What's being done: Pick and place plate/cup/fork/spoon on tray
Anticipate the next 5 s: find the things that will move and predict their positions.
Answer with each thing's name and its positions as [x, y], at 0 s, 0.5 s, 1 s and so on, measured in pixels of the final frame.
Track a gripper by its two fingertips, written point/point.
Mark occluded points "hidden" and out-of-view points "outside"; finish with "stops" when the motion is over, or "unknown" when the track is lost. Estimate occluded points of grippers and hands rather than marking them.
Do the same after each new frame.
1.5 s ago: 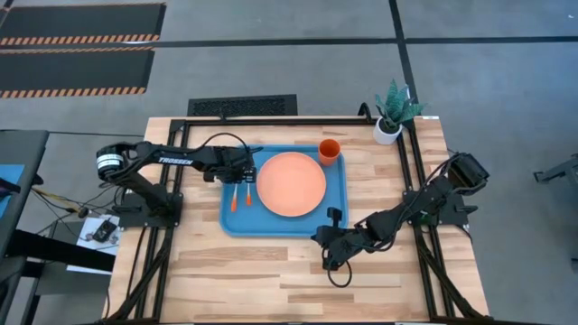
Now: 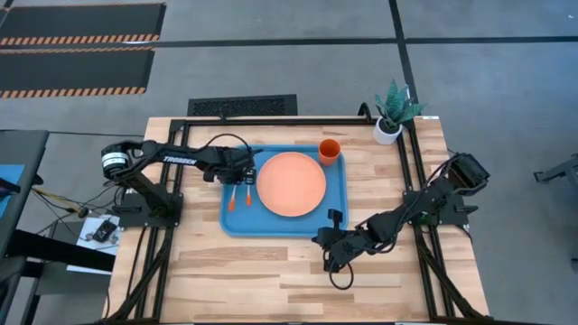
robot's left gripper: [237, 180]/[238, 180] [238, 181]/[242, 181] [239, 181]/[243, 181] [234, 185]/[238, 187] [240, 173]/[241, 173] [244, 162]/[244, 162] [251, 158]/[251, 158] [250, 159]/[250, 159] [248, 157]/[248, 157] [245, 179]/[245, 179] [238, 220]/[238, 220]
robot's right gripper: [312, 241]/[312, 240] [312, 241]/[312, 240] [312, 241]/[312, 240] [314, 240]/[314, 239] [314, 240]/[314, 239] [314, 240]/[314, 239] [314, 240]/[314, 239] [314, 240]/[314, 239] [314, 240]/[314, 239] [329, 234]/[329, 234] [331, 229]/[331, 229]

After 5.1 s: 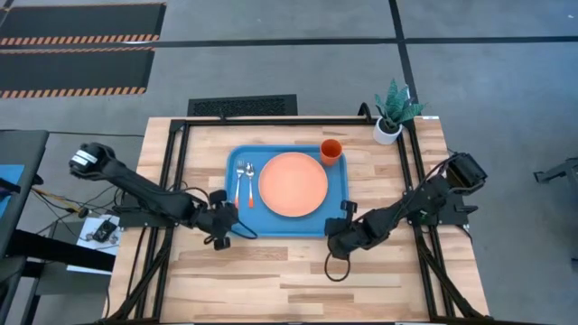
blue tray: [285, 190] [286, 194] [287, 198] [291, 201] stops
salmon pink plate: [293, 184] [293, 187] [294, 191] [298, 195] stops
orange cup: [331, 152] [331, 154] [332, 157] [337, 162] stops
orange-handled fork: [238, 185] [238, 188] [239, 191] [242, 195] stops
orange-handled spoon: [250, 185] [250, 189] [251, 192] [255, 195] stops
robot's left gripper: [238, 221]/[238, 221] [236, 232]/[236, 232] [235, 237]/[235, 237] [237, 239]/[237, 239] [237, 239]/[237, 239] [237, 245]/[237, 245] [236, 246]/[236, 246] [246, 229]/[246, 229] [257, 210]/[257, 210] [243, 198]/[243, 198] [226, 197]/[226, 197]
robot's right gripper: [331, 229]/[331, 228] [339, 228]/[339, 228] [341, 236]/[341, 236] [343, 241]/[343, 240] [343, 240]/[343, 240] [344, 242]/[344, 241] [343, 241]/[343, 241] [328, 233]/[328, 233] [324, 199]/[324, 199] [340, 186]/[340, 186] [353, 183]/[353, 182]

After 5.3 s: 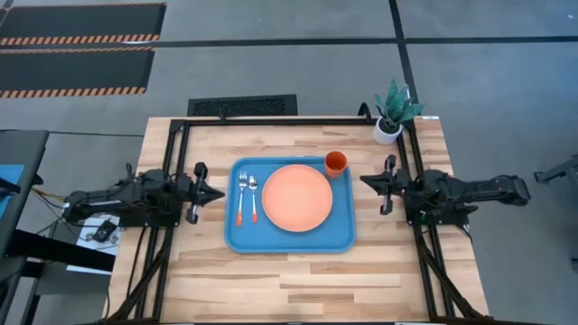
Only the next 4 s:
robot's left gripper: [224, 196]/[224, 196] [225, 180]/[225, 180] [225, 171]/[225, 171] stops
robot's right gripper: [360, 178]/[360, 178] [363, 163]/[363, 163] [365, 156]/[366, 155] stops

